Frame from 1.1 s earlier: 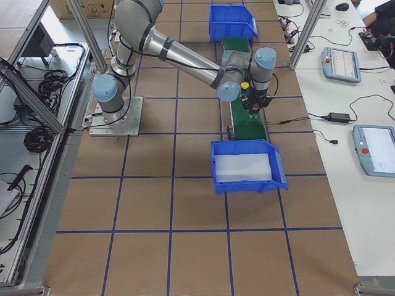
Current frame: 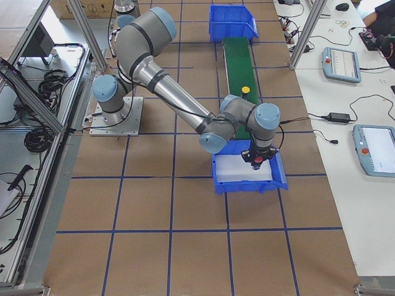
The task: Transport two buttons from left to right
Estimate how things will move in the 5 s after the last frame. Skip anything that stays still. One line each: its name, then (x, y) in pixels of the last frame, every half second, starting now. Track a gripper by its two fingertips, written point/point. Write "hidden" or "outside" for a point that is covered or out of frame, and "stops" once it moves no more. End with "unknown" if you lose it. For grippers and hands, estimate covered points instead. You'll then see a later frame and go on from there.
red push button: (257, 163) (254, 169) (252, 173) stops
yellow push button: (245, 93) (245, 95) (245, 98) (245, 100) (246, 103) (246, 105) (246, 108) (247, 110) (247, 112) (249, 113) (253, 111)
robot's right gripper: (253, 164)/(261, 163) (249, 173)/(256, 172) (246, 173)/(260, 171) (247, 151)/(267, 149) (249, 125)/(268, 122) (246, 109)/(264, 108) (240, 113)/(257, 112) (240, 114)/(257, 113) (239, 114)/(256, 113) (242, 115)/(254, 114) (248, 114)/(255, 113)

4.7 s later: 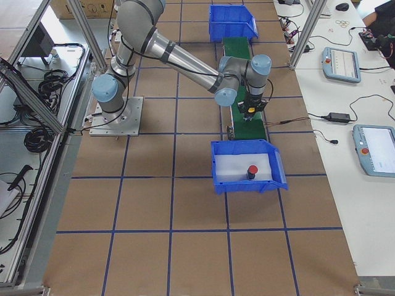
yellow push button: (250, 113) (256, 110) (251, 129) (245, 152) (241, 160) (239, 162) stops
robot's right gripper: (245, 116)/(252, 115) (251, 112)/(258, 111) (246, 135)/(254, 134) (240, 155)/(247, 153) (237, 164)/(244, 162) (231, 163)/(247, 161) (222, 142)/(243, 140) (204, 115)/(227, 120) (209, 82)/(228, 90) (210, 46)/(225, 53) (213, 38)/(222, 48)

